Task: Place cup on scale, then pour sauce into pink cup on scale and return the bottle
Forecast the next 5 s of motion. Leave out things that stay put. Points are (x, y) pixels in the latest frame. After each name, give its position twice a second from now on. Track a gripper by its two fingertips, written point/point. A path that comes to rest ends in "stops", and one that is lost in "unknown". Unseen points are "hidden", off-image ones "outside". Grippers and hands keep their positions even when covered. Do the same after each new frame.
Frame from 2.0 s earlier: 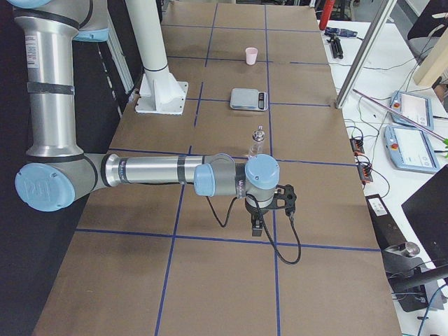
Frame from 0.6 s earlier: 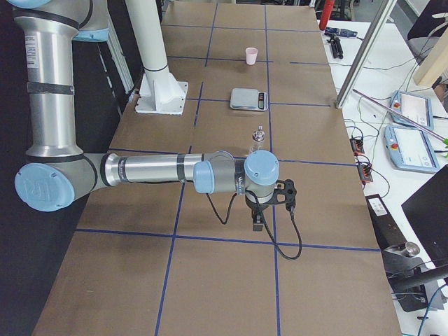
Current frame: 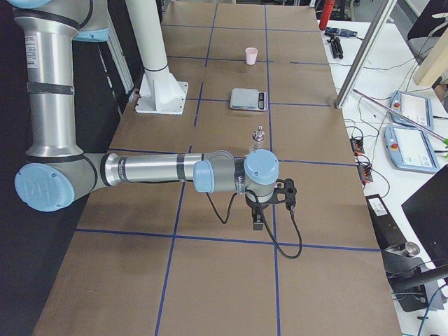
robot's left gripper: outside (258, 2)/(256, 7) (254, 20)/(255, 25) (255, 34)/(256, 40) (255, 41)/(257, 48) (255, 43)/(256, 49) (253, 45)/(254, 52) (252, 47)/(253, 53) (252, 49)/(253, 53) stops

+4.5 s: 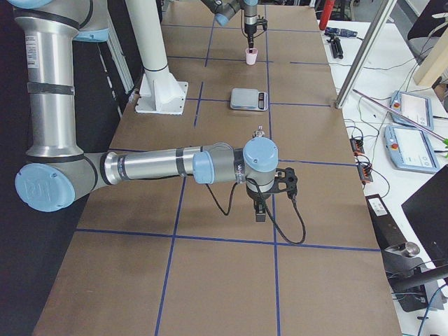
pink cup: (251, 56) (249, 52) (247, 49) (246, 49) (247, 62) (249, 75) (249, 82) (248, 86) (247, 90) stops
robot's left gripper: (252, 50)/(253, 53) (252, 51)/(252, 53) (250, 48)/(250, 48) (247, 41)/(247, 41) (248, 48)/(249, 48) (249, 68)/(250, 68) (248, 80)/(248, 80) (248, 85)/(248, 85) (247, 84)/(248, 86) (245, 74)/(250, 81) (250, 56)/(255, 64)
robot's right gripper: (257, 192)/(260, 216) (257, 192)/(259, 216) (257, 191)/(259, 215) (258, 189)/(260, 213) (262, 189)/(259, 213) (262, 190)/(259, 214) (262, 189)/(259, 213) (263, 188)/(260, 212) (264, 187)/(261, 211) (268, 178)/(267, 201) (259, 166)/(260, 189)

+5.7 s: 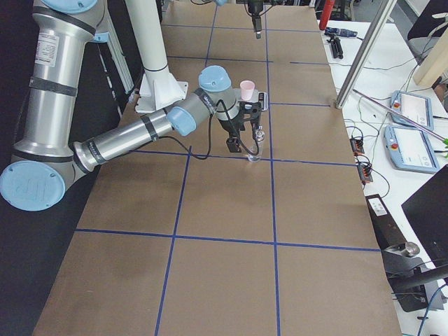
robot's left gripper: (259, 32)/(261, 38) (268, 16)/(269, 23) (270, 11)/(270, 18) (271, 3)/(267, 12) outside outside outside stops
robot's right gripper: (243, 131)/(239, 151) (231, 127)/(228, 144) (224, 125)/(221, 141) (225, 131)/(224, 146) (227, 141)/(227, 157) (230, 139)/(231, 154) (232, 136)/(233, 150) (242, 136)/(243, 149) (249, 139)/(250, 152) (251, 144)/(253, 157) (252, 141)/(254, 154)

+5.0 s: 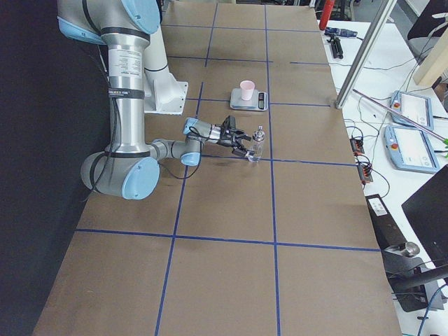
clear glass sauce bottle: (257, 146) (257, 146) (257, 146) (257, 145) (257, 145) (258, 143) (260, 138) (262, 131) (265, 122) (267, 114) (264, 106)
robot's right gripper: (252, 141)/(254, 154) (255, 139)/(257, 152) (257, 141)/(259, 154) (260, 140)/(261, 153) (261, 140)/(262, 153) (262, 141)/(263, 151) (265, 137)/(267, 146) (265, 130)/(269, 138) (267, 122)/(273, 128) (270, 117)/(277, 118) (274, 111)/(279, 108)

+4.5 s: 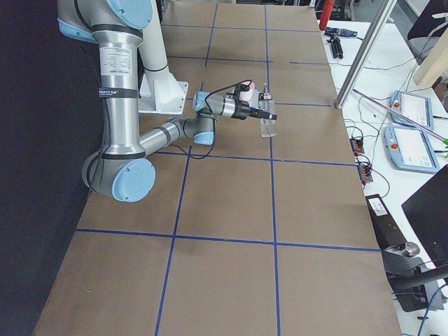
clear glass sauce bottle: (267, 114) (264, 106) (260, 98) (258, 92) (258, 94) (258, 96) (257, 96) (256, 97) stops
robot's right gripper: (270, 117)/(276, 118) (274, 112)/(279, 109) (267, 101)/(272, 97) (262, 98)/(266, 93) (263, 100)/(266, 94) (263, 101)/(266, 95) (262, 100)/(264, 93) (261, 101)/(263, 92) (261, 101)/(262, 92) stops

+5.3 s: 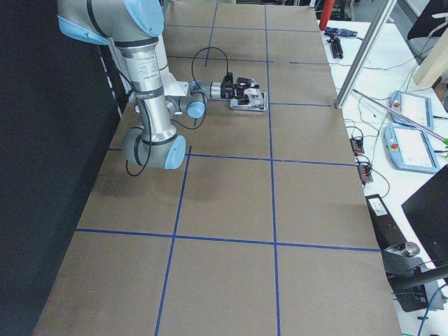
clear glass sauce bottle: (253, 94) (253, 94) (253, 93) (253, 93) (253, 93) (253, 93) (252, 92) (252, 90) (252, 88) (252, 85) (253, 83)
robot's right gripper: (259, 99)/(260, 88) (259, 98)/(260, 87) (260, 98)/(260, 87) (259, 97)/(260, 87) (259, 98)/(260, 87) (259, 97)/(260, 86) (259, 96)/(259, 85) (258, 93)/(258, 83) (258, 92)/(258, 82) (258, 91)/(258, 82) (258, 86)/(259, 80)

